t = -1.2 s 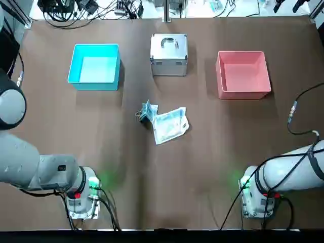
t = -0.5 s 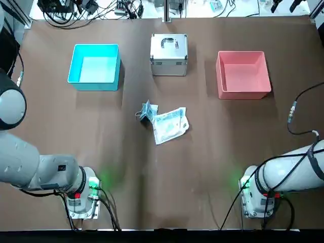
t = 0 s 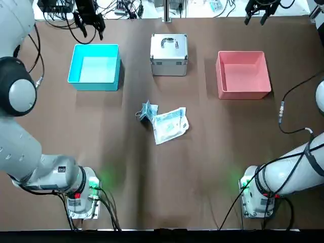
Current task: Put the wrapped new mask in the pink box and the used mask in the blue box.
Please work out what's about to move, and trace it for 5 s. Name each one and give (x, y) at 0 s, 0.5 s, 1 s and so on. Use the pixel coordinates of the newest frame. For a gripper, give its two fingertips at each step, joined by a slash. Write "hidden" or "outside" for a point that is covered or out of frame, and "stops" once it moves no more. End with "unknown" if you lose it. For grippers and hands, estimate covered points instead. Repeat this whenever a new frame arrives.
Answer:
crumpled blue face mask: (148, 112) (148, 112) (148, 112) (148, 112) (148, 112) (149, 111) (149, 108) (150, 105) (146, 91) (139, 73) (121, 51)
mask in white plastic wrapper: (170, 125) (170, 125) (170, 125) (170, 125) (170, 125) (170, 125) (170, 125) (170, 125) (170, 127) (170, 126) (179, 112)
left gripper: (86, 37)/(101, 39) (104, 56)/(119, 59) (123, 76)/(137, 77) (134, 94)/(148, 94) (140, 108)/(153, 108) (142, 112)/(153, 112) (145, 109)/(151, 109) (147, 105)/(149, 105) (143, 89)/(145, 89) (135, 70)/(138, 70) (116, 47)/(119, 46)
right gripper: (246, 24)/(262, 25) (233, 33)/(247, 35) (218, 46)/(231, 49) (200, 69)/(213, 72) (186, 93)/(199, 96) (180, 107)/(193, 110) (179, 114)/(191, 116) (178, 120)/(188, 123) (179, 121)/(185, 123) (181, 119)/(183, 120) (190, 101)/(192, 102)

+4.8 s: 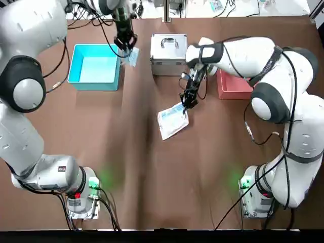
crumpled blue face mask: (130, 56) (108, 44) (95, 48) (95, 60) (100, 68) (102, 72) stops
mask in white plastic wrapper: (173, 120) (190, 98) (223, 63) (238, 67) (240, 79) (237, 80) stops
left gripper: (126, 52)/(128, 52) (103, 40)/(106, 39) (90, 45)/(93, 44) (90, 58)/(93, 57) (95, 66)/(98, 65) (93, 66)/(100, 67) (80, 41)/(94, 43) (69, 23)/(85, 24) (63, 15)/(78, 15) stops
right gripper: (184, 111)/(185, 111) (201, 86)/(203, 86) (236, 53)/(238, 53) (249, 59)/(251, 60) (250, 74)/(252, 74) (250, 67)/(260, 71) (261, 31)/(273, 35) (270, 10)/(284, 13) (274, 4)/(291, 7) (270, 4)/(288, 5) (270, 8)/(289, 7)

